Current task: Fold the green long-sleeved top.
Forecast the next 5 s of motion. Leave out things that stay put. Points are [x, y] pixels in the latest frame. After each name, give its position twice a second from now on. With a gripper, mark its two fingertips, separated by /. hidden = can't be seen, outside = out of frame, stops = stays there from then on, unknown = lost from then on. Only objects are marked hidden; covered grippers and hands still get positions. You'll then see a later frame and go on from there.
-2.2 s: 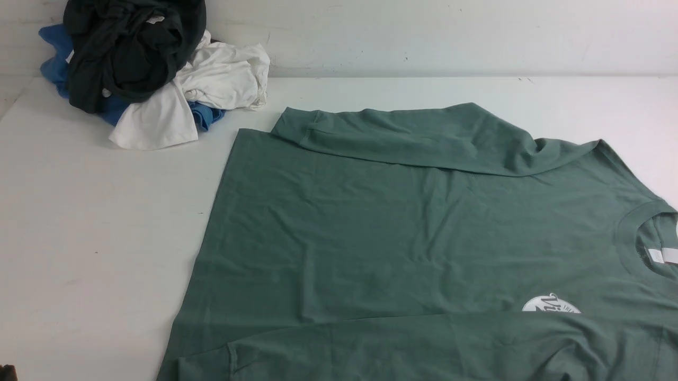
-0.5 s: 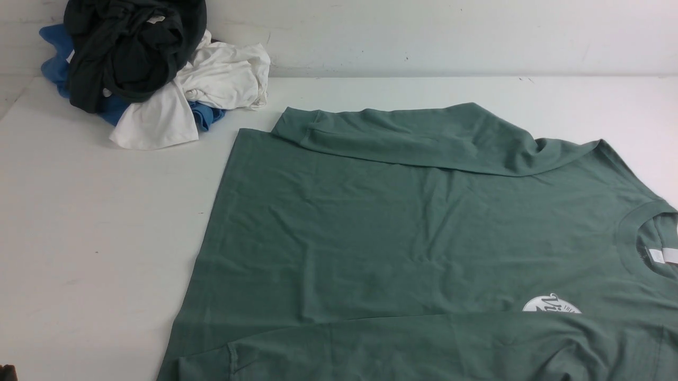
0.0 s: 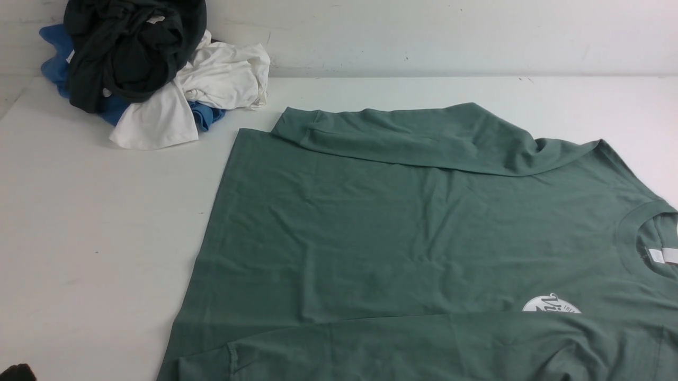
robot's left gripper: [25, 378]/[25, 378] [77, 359]/[77, 359] [52, 311]/[52, 311] [22, 327]/[22, 327] [106, 368]/[107, 369] [178, 321]/[190, 353] [193, 337]/[202, 371] [196, 356]/[203, 378] [193, 358]/outside stops
robot's right gripper: outside outside outside outside [624, 376]/[624, 376] outside outside outside outside outside outside

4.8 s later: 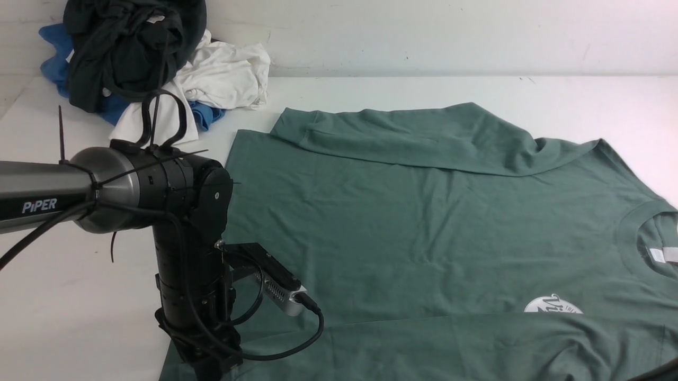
robot's left gripper: [193, 361]/outside [200, 368]/[202, 371] [198, 323]/[198, 323] [199, 265]/[200, 266] [204, 184]/[205, 185] [230, 150]/[231, 151] [232, 161]/[233, 161] [213, 185]/[222, 193] [250, 114]/[277, 117] [268, 113]/[292, 110] [274, 125]/[296, 122]
robot's right gripper: outside outside outside [612, 326]/[613, 325] [559, 280]/[586, 271] [549, 272]/[577, 262] [561, 259]/[590, 249] [557, 218]/[587, 208] [559, 170]/[591, 160] [560, 183]/[591, 173] [561, 186]/[592, 176]

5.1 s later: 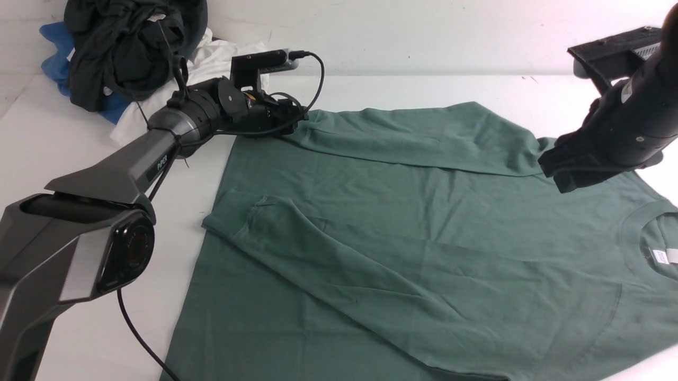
green long-sleeved top: [421, 257] [421, 256] [419, 256] [416, 261] [415, 267] [415, 267] [415, 267] [415, 267] [415, 267] [412, 269] [404, 272]
robot's left gripper: [278, 124]/[298, 122] [304, 105]/[305, 106] [295, 51]/[296, 51] [227, 72]/[229, 72] [208, 201]/[210, 201] [198, 242]/[212, 247] [223, 238]/[247, 266] outside outside outside outside
robot's right gripper: [561, 186]/[593, 176] [563, 191]/[594, 181] [564, 177]/[595, 165] [566, 162]/[597, 150] [566, 162]/[596, 150] [562, 168]/[593, 156] [530, 136]/[559, 122] [573, 339]/[597, 310] outside outside outside

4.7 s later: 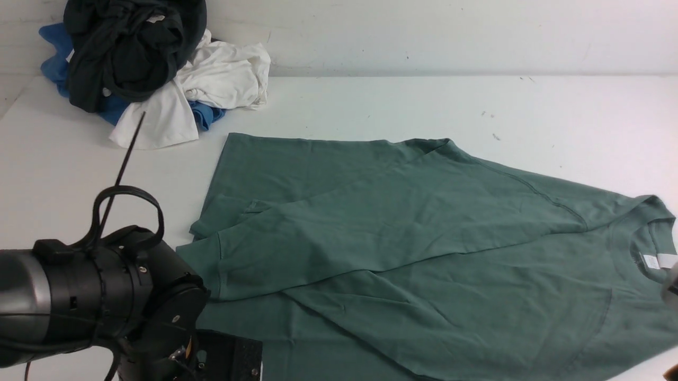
green long-sleeved top: [410, 270] [400, 274] [400, 274] [402, 275] [401, 250] [403, 222] [406, 211] [409, 201] [413, 197] stops
robot's left gripper: outside outside outside outside [144, 319]/[144, 321] [174, 176]/[174, 178] [180, 119]/[181, 121] [208, 138]/[209, 140] [211, 141]/[212, 144] [198, 129]/[214, 146] [194, 142]/[203, 148]
robot's right gripper: outside outside/[612, 362] outside/[553, 363] outside [575, 321]/[575, 319] [565, 191]/[566, 189] [530, 155]/[531, 153] [510, 153]/[511, 152] [499, 152]/[500, 150] [489, 154]/[503, 143] [461, 162]/[474, 155]

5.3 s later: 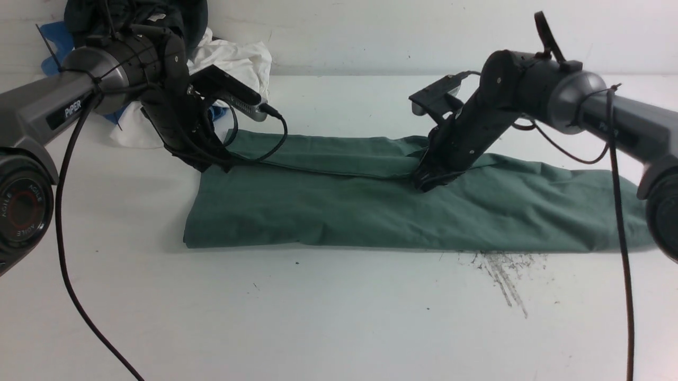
green long-sleeved top: [413, 196] [413, 195] [413, 195] [413, 195] [413, 195] [413, 195] [416, 195] [514, 197] [481, 197] [460, 197] [458, 198]
robot's left gripper: [204, 166]/[204, 166] [220, 205]/[220, 205] [220, 202]/[220, 202] [209, 134]/[209, 134] [215, 140]/[215, 140] [215, 140]/[215, 140] [214, 144]/[214, 144] [214, 144]/[214, 144] [214, 144]/[214, 144] [215, 143]/[215, 143] [310, 143]/[310, 143]
robot's right gripper: [422, 184]/[423, 183] [414, 139]/[414, 139] [456, 103]/[457, 103] [583, 71]/[611, 67] [645, 182]/[677, 188] [632, 224]/[670, 234] [651, 216]/[655, 216] outside [464, 64]/[468, 64] [373, 140]/[390, 142] [478, 106]/[493, 100]

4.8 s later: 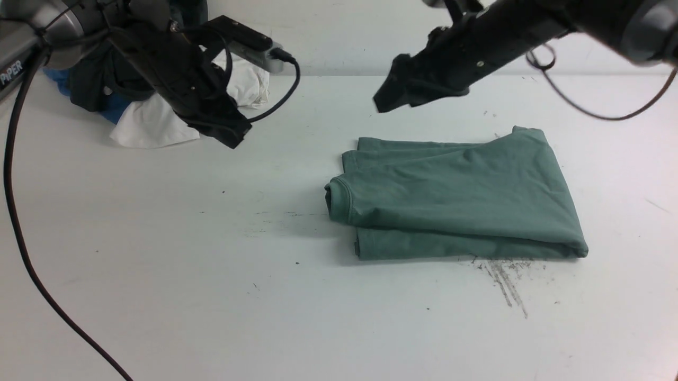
green long-sleeved top: [458, 198] [458, 198] [421, 197] [385, 197] [371, 197] stops
robot's left gripper: [237, 142]/[237, 142] [387, 186]/[387, 186] [351, 220]/[351, 220] [291, 198]/[291, 198] [150, 18]/[150, 18] outside outside stops
robot's right gripper: [382, 103]/[408, 99] [547, 131]/[547, 131] [487, 203]/[487, 203] [428, 197]/[428, 197] outside outside outside outside outside outside outside

